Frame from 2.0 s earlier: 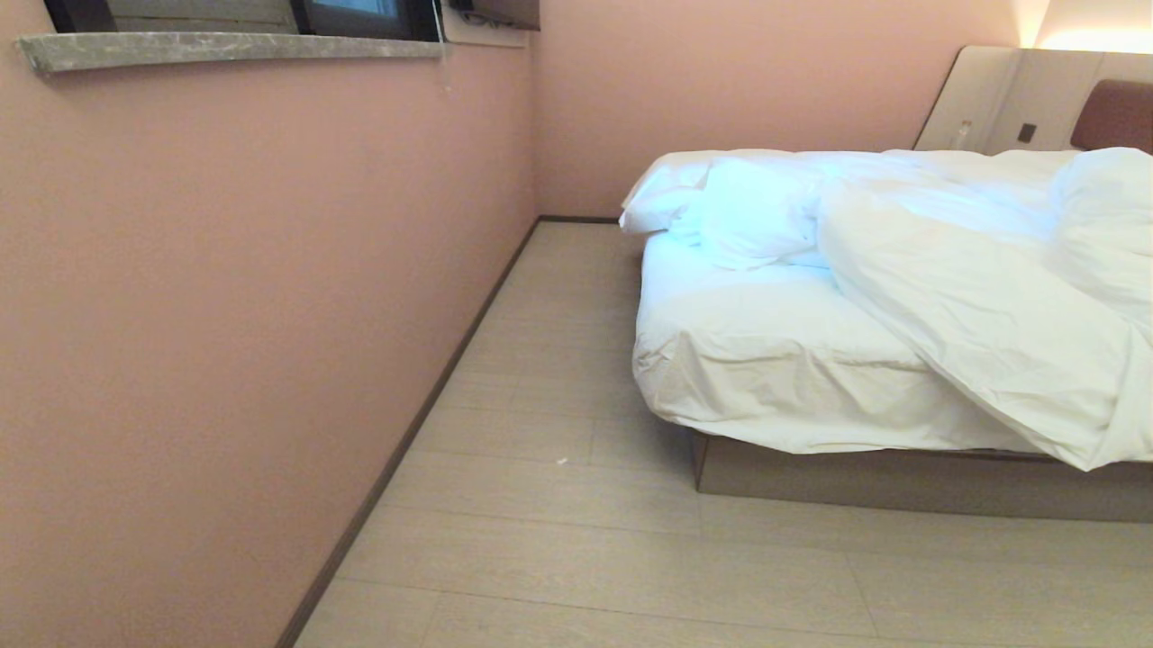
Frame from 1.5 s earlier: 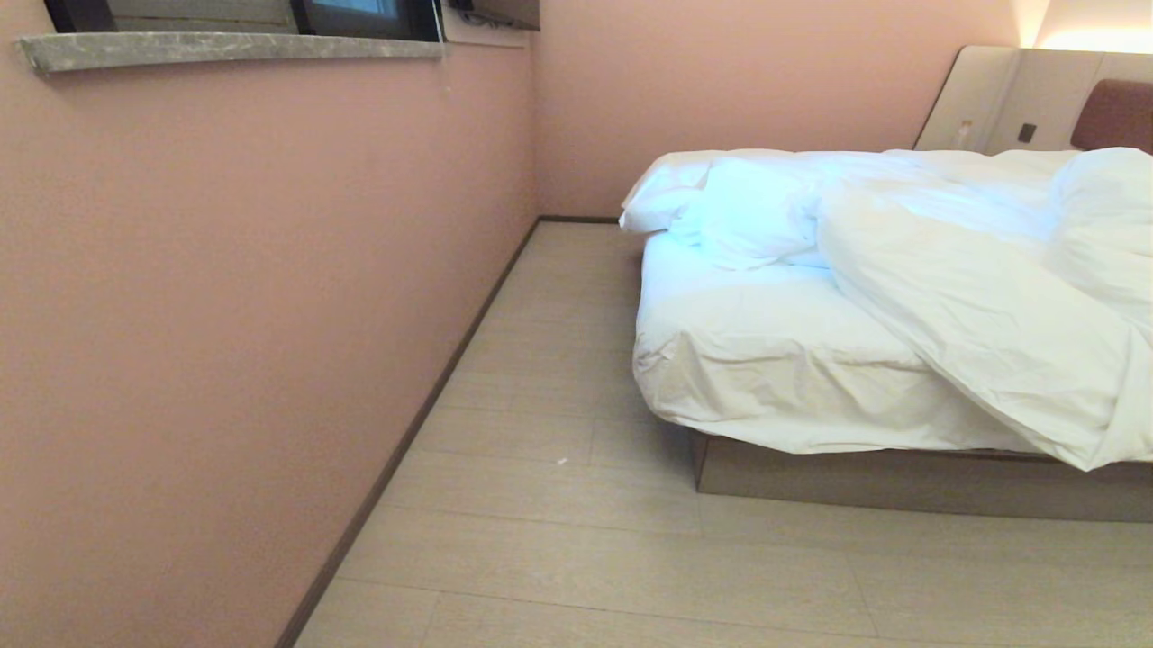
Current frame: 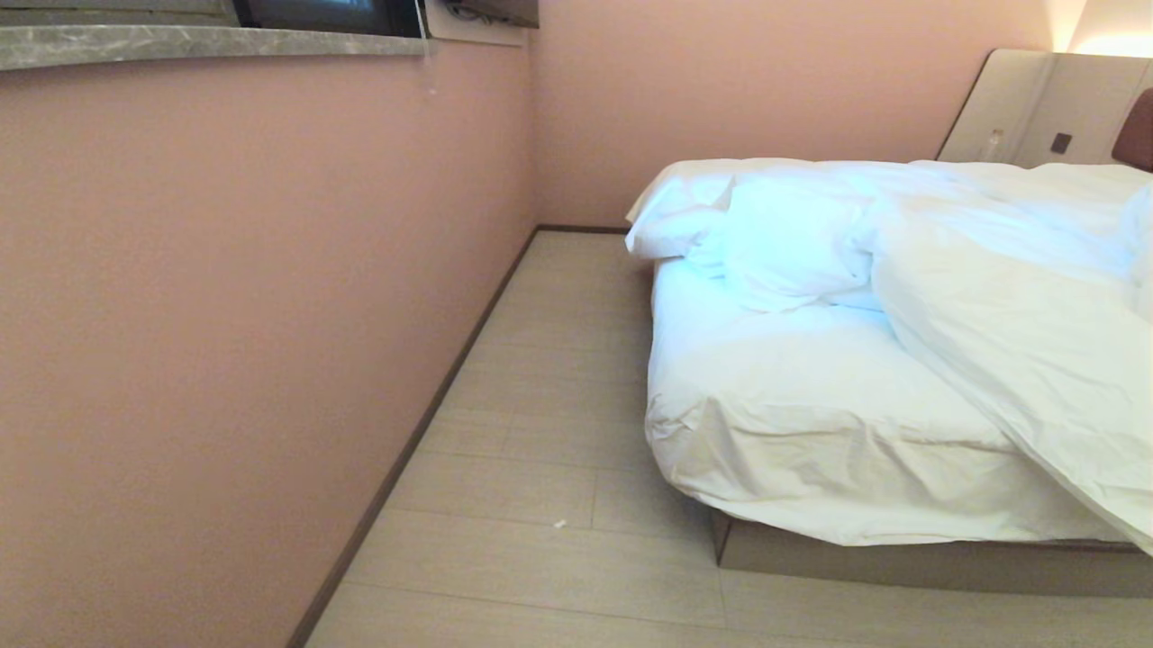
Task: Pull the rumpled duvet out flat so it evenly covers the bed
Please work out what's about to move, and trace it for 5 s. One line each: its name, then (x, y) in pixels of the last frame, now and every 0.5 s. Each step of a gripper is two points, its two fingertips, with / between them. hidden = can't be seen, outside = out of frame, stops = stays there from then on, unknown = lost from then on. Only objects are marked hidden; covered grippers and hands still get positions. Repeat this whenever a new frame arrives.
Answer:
white duvet: (949, 290) (953, 298) (955, 302) (955, 302) (955, 302) (955, 302) (955, 302) (956, 303) (944, 312) (921, 327) (899, 340)

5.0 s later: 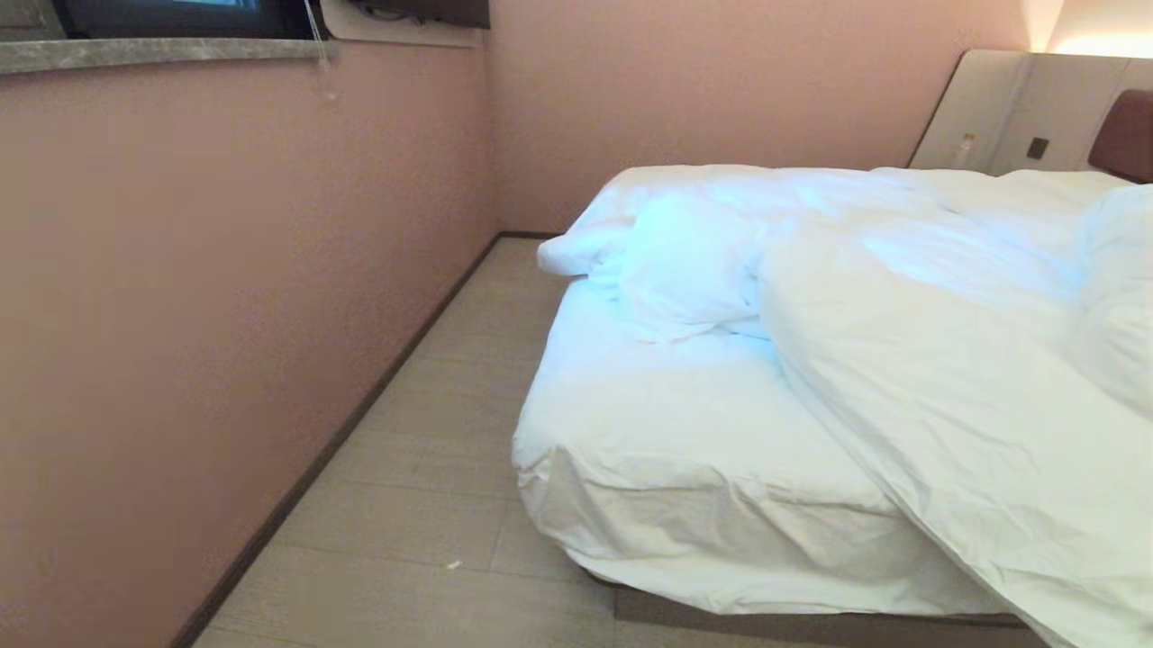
white duvet: (899, 340) (876, 352) (854, 362) (844, 366) (841, 369) (836, 377) stops
robot's left gripper: outside outside outside outside outside outside outside outside outside outside (31, 371)/(32, 370)

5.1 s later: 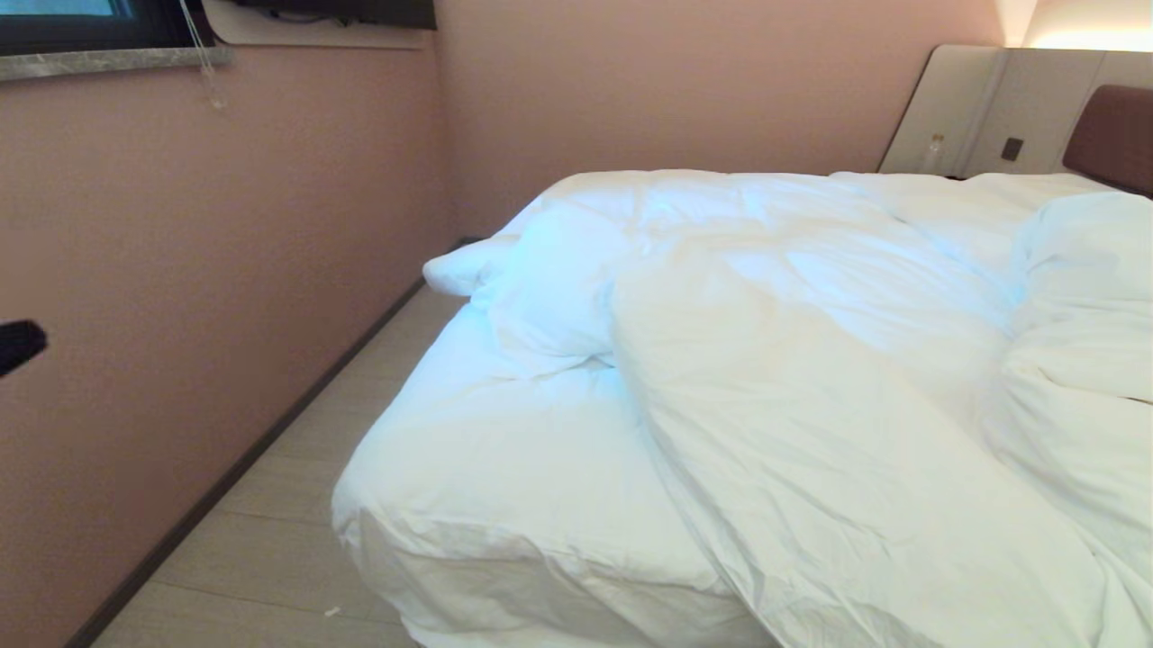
robot's left gripper: (67, 341)/(69, 339) (307, 269)/(308, 267) (427, 263)/(428, 262) (473, 286)/(474, 285) (500, 311)/(501, 310) (518, 330)/(519, 329) (541, 343)/(542, 342) (570, 341)/(571, 340) (592, 323)/(593, 322) (608, 330)/(611, 327) (610, 347)/(634, 325)

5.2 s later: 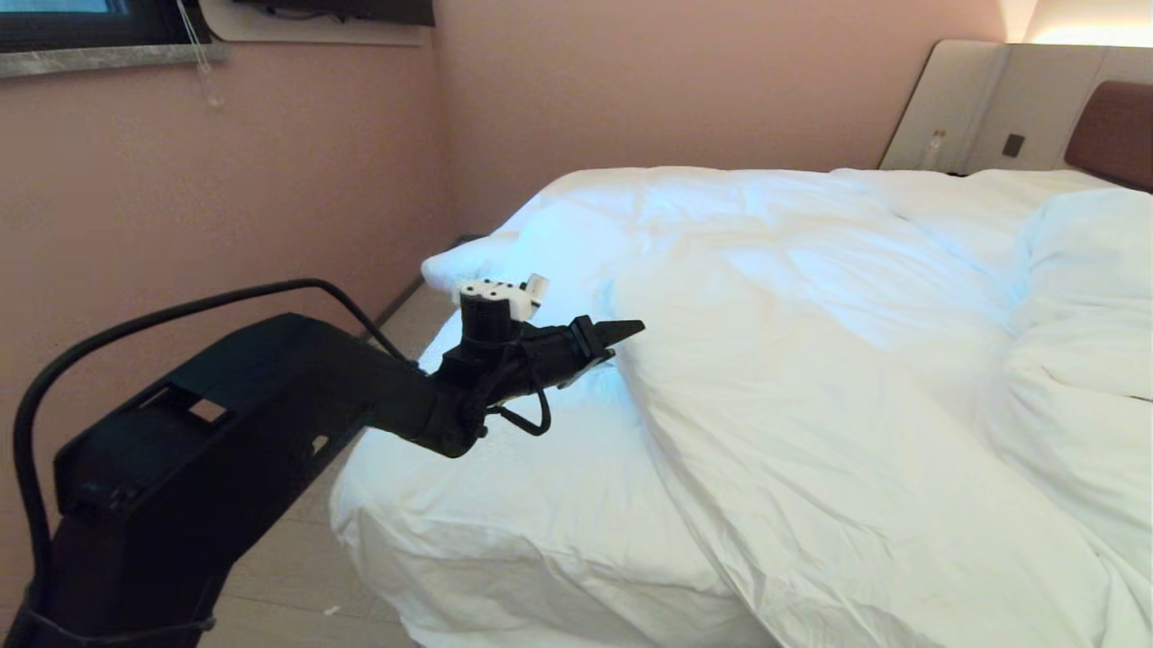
robot's left gripper: (620, 357)/(649, 332) (638, 375)/(676, 347) (638, 383)/(681, 354) (636, 395)/(687, 369) (653, 412)/(713, 392) (652, 416)/(714, 398) (652, 417)/(715, 399) (651, 417)/(715, 399) (651, 416)/(715, 398) (671, 408)/(694, 402) (681, 403)/(683, 402)

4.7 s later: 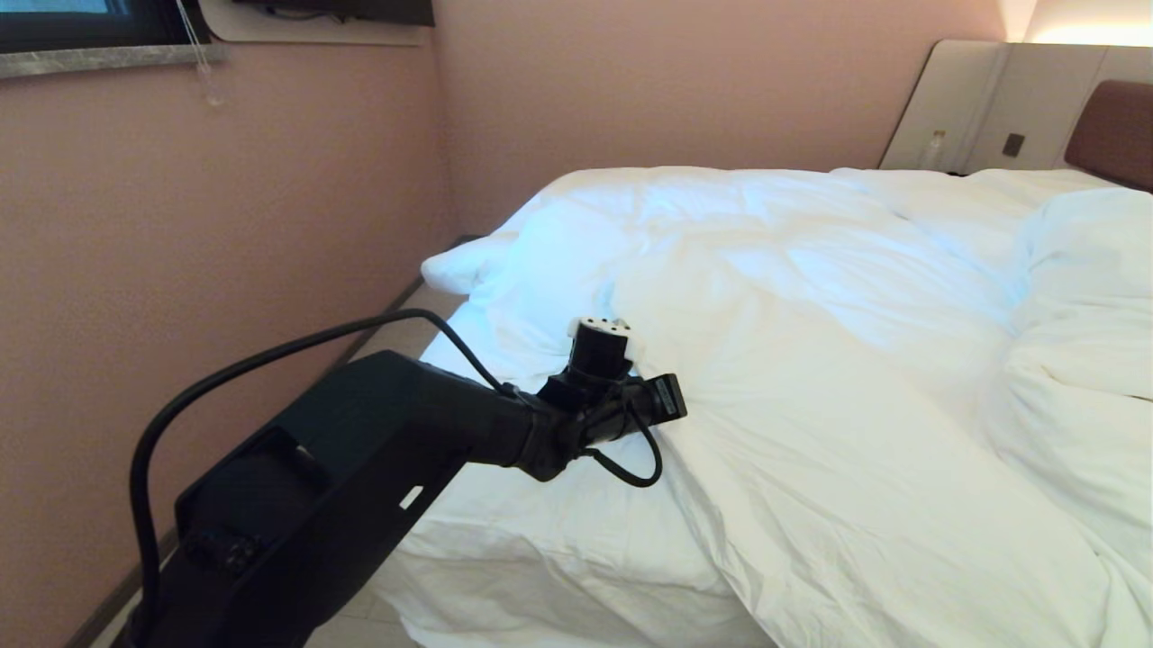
white duvet: (834, 380) (834, 380) (834, 380) (834, 380) (834, 380) (834, 381) (830, 384) (823, 390) (815, 396) (807, 401) (804, 403)
robot's left gripper: (681, 404)/(683, 404) (682, 401)/(684, 401) (683, 397)/(685, 397) (684, 399)/(686, 399) (683, 399)/(685, 398) (692, 414)/(694, 413) (661, 420)/(663, 419) (646, 451)/(649, 451) (617, 523)/(620, 524) (584, 571)/(588, 571) (574, 596)/(577, 597)

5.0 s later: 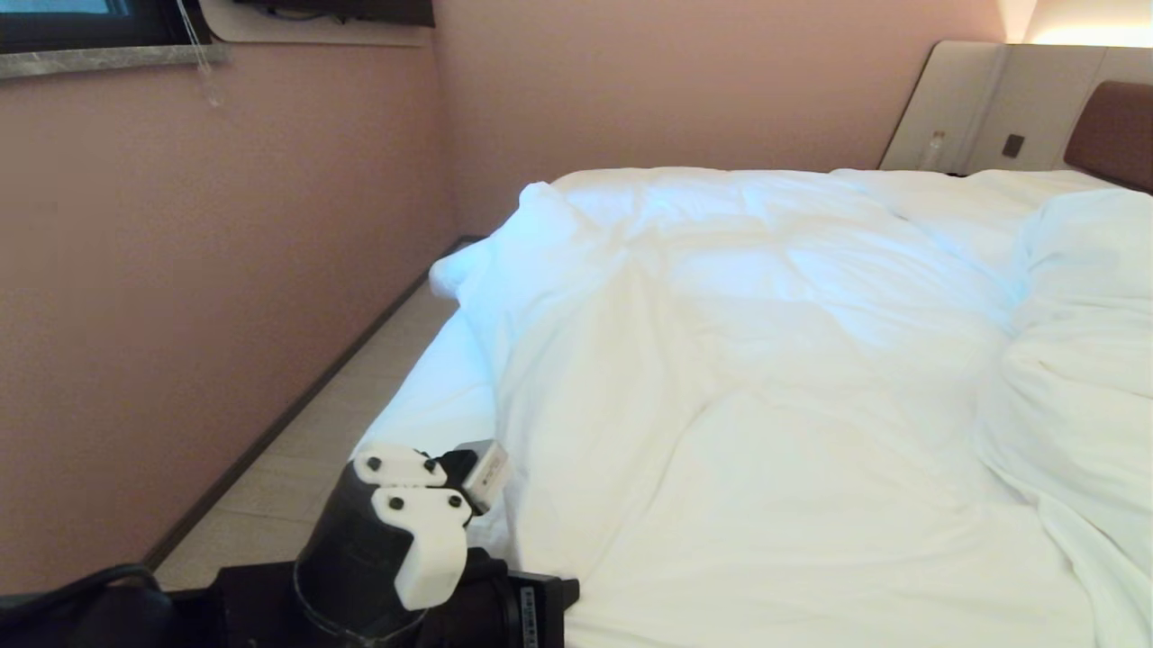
robot's left gripper: (574, 596)/(577, 597) outside outside (496, 565)/(572, 577) (378, 339)/(447, 309) (401, 277)/(426, 263) (407, 275)/(408, 275) (410, 296)/(411, 296) (432, 316)/(433, 315) (440, 321)/(441, 320) (448, 327)/(449, 327)

